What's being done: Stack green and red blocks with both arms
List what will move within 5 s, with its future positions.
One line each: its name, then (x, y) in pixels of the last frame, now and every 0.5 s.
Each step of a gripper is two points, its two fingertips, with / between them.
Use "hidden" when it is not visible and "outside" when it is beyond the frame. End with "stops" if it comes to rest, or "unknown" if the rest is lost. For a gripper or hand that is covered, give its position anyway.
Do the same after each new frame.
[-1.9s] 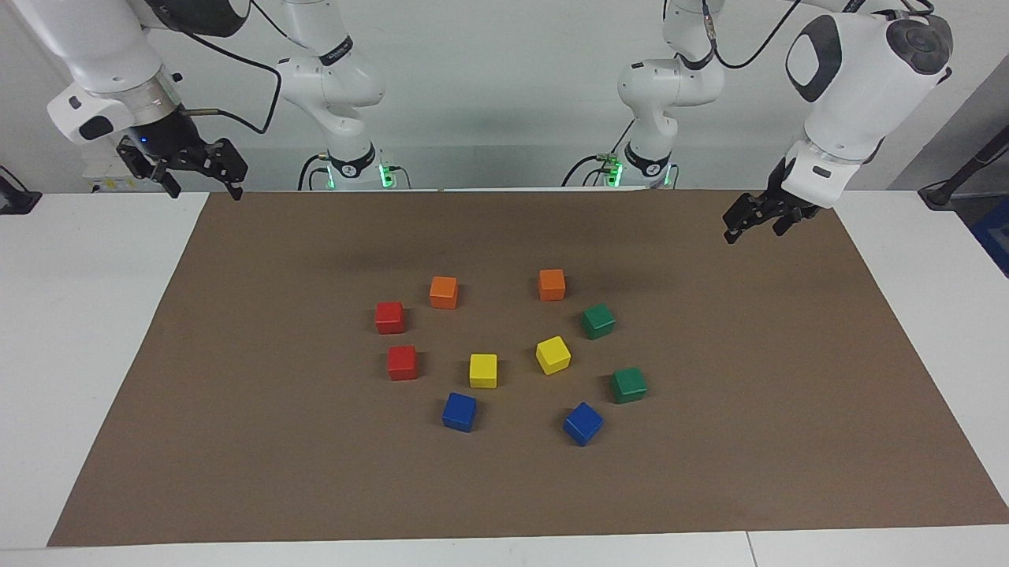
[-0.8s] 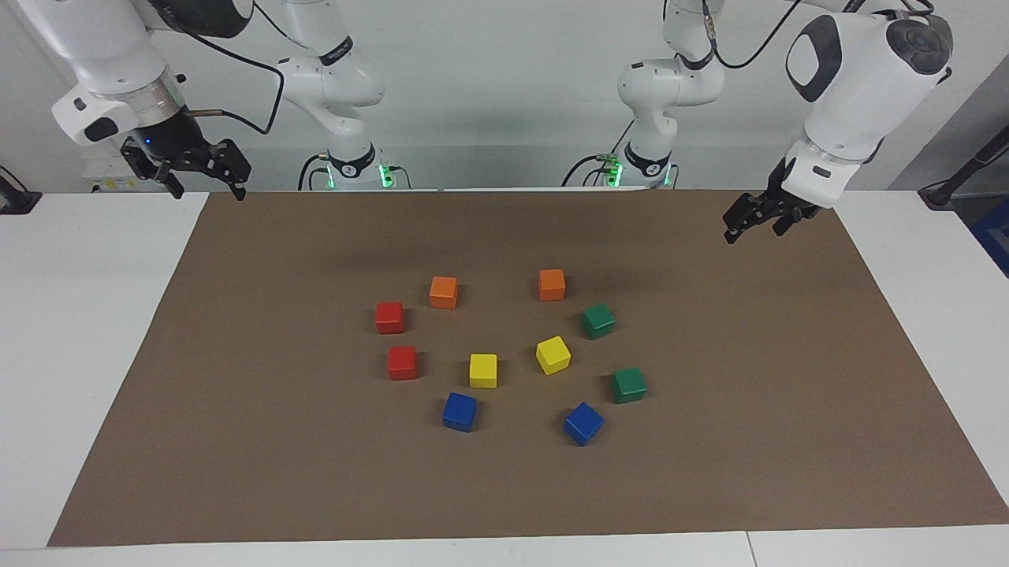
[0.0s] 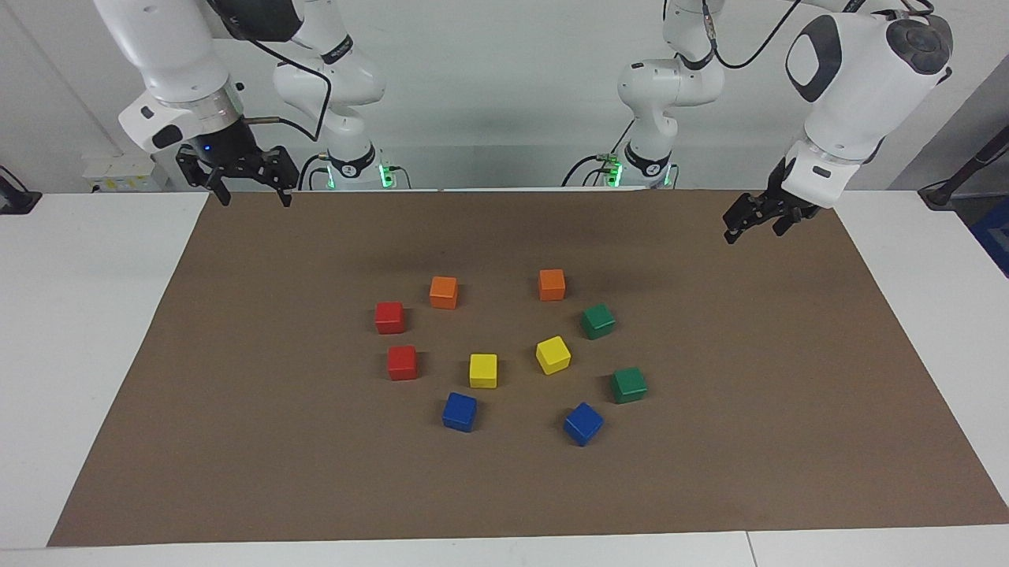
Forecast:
robot's left gripper: (733, 238)/(777, 230) (733, 238)/(777, 230) (733, 238)/(777, 230) (733, 238)/(777, 230) (732, 238)/(777, 230) (725, 241)/(769, 231) (662, 273)/(704, 261) (623, 304)/(663, 291) (588, 322)/(625, 308) (584, 329)/(619, 312) (583, 331)/(617, 315)
robot's right gripper: (225, 199)/(282, 200) (275, 234)/(330, 234) (298, 265)/(349, 263) (319, 288)/(368, 285) (330, 306)/(378, 303) (356, 313)/(403, 311) (358, 317)/(403, 315) (359, 317)/(403, 315) (365, 316)/(409, 314) stops

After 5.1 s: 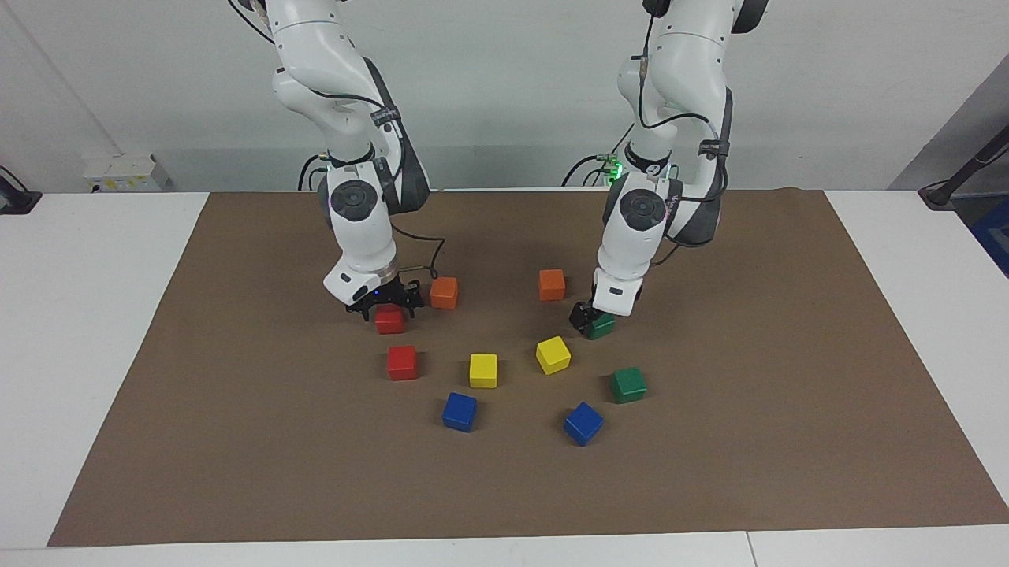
red block: (389, 318) (389, 318) (386, 320) (366, 321) (284, 335) (290, 343) stops
green block: (598, 321) (599, 321) (631, 323) (672, 325) (749, 334) (750, 340) (744, 342) stops
robot's left gripper: (583, 332)/(617, 315) (588, 330)/(607, 320) (621, 330)/(642, 321) (694, 332)/(719, 329) (735, 336)/(761, 335) (737, 342)/(761, 341) (732, 343)/(755, 341) (728, 344)/(752, 342) (727, 344)/(750, 343) (723, 345)/(764, 342) (715, 356)/(758, 350)
robot's right gripper: (368, 319)/(410, 316) (370, 321)/(410, 319) (376, 324)/(400, 323) (315, 330)/(341, 329) (276, 337)/(302, 336) (278, 346)/(304, 345) (279, 347)/(304, 345) (276, 346)/(307, 344) (266, 337)/(312, 335) (316, 315)/(367, 307) (358, 334)/(409, 325)

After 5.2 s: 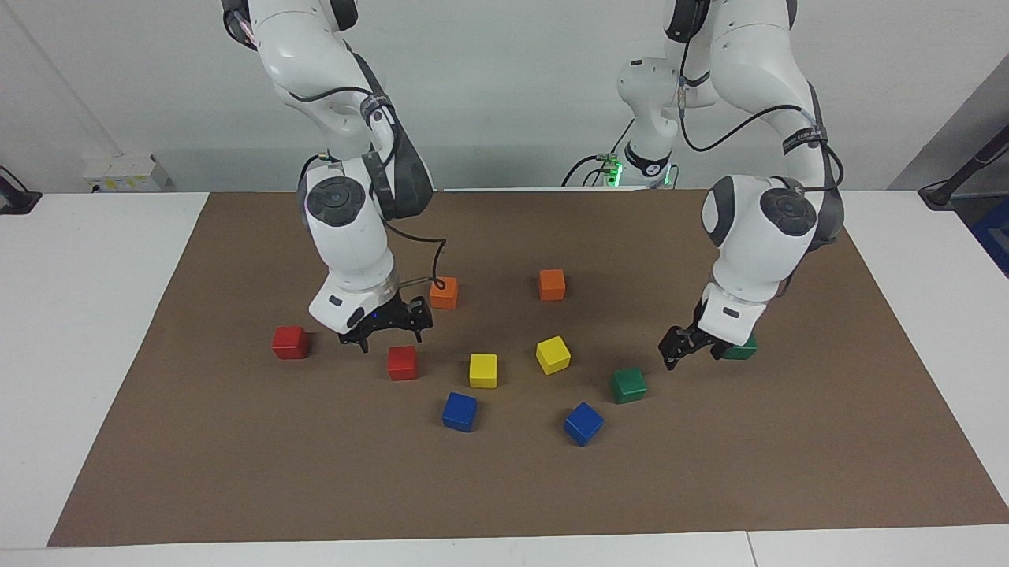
red block: (402, 362) (402, 362) (402, 362) (402, 362) (402, 362) (402, 362) (402, 362) (383, 353) (332, 338) (273, 321) (274, 321)
green block: (629, 384) (629, 384) (629, 384) (629, 384) (629, 384) (633, 383) (655, 372) (730, 348) (761, 337) stops
robot's left gripper: (677, 364)/(719, 355) (632, 386)/(674, 373) (615, 390)/(654, 375) (612, 393)/(650, 379) (611, 394)/(649, 380) (612, 395)/(643, 382) (642, 378)/(666, 368) (724, 341)/(753, 340) (754, 340)/(782, 339) (746, 334)/(773, 334) (739, 334)/(765, 335)
robot's right gripper: (367, 348)/(416, 339) (362, 354)/(409, 348) (366, 355)/(412, 350) (378, 355)/(423, 351) (374, 359)/(418, 357) (377, 364)/(421, 361) (384, 367)/(422, 365) (383, 364)/(408, 363) (321, 334)/(350, 334) (262, 323)/(290, 323) (267, 324)/(294, 324)

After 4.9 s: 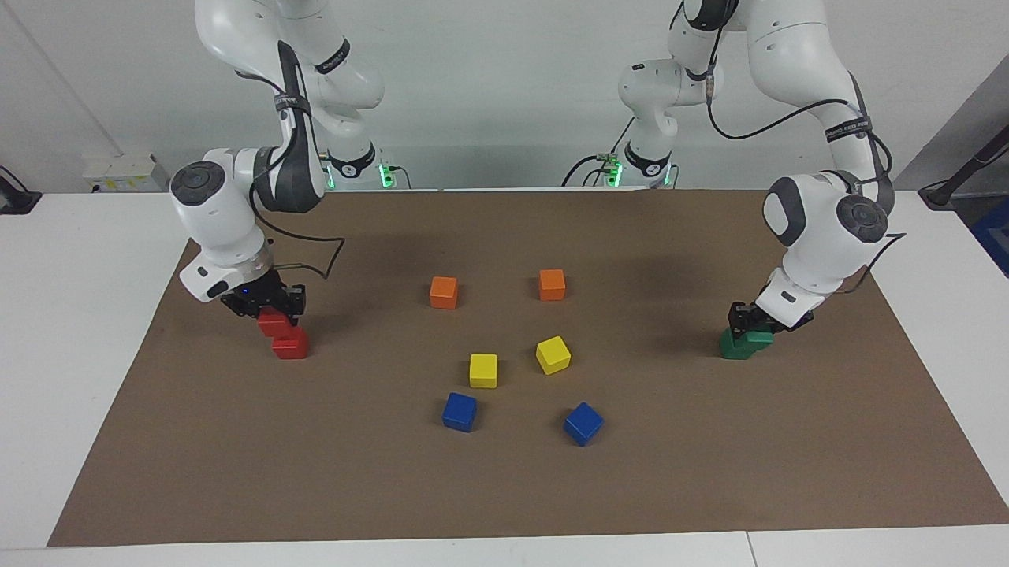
robot's left gripper: (739, 335)/(765, 335) (747, 331)/(772, 332) (742, 331)/(767, 332) (740, 332)/(766, 333) (739, 332)/(765, 333) (730, 329)/(773, 331) (748, 312)/(796, 314) (771, 273)/(823, 274) (773, 239)/(824, 239) (770, 239)/(820, 237) (764, 230)/(816, 228)

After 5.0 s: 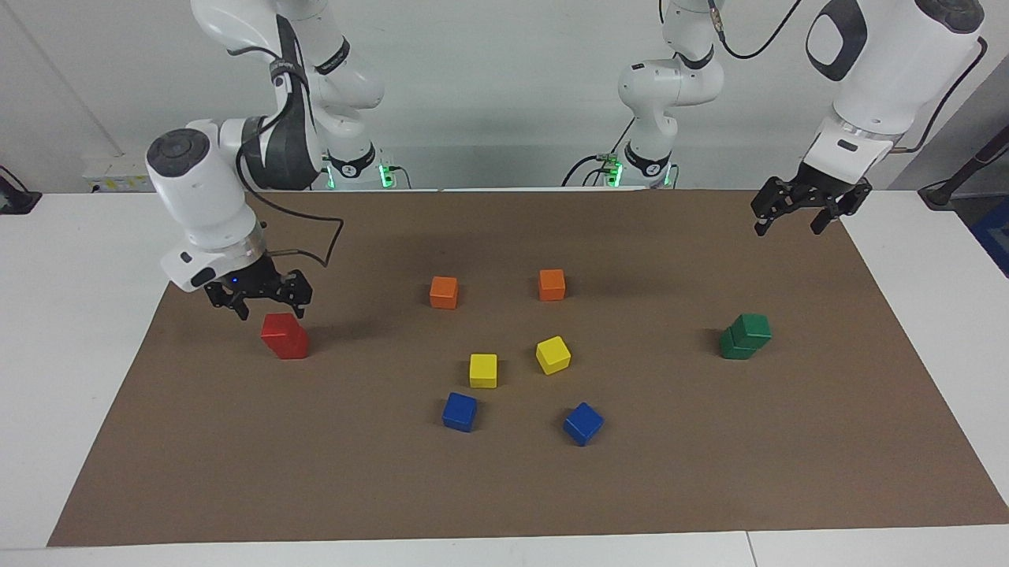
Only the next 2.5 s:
robot's left gripper: (764, 230)/(816, 228) (736, 234)/(788, 231) (746, 235)/(798, 232) stops
robot's right gripper: (248, 320)/(299, 318) (219, 242)/(278, 243) (201, 217)/(263, 219) (194, 208)/(253, 211) stops

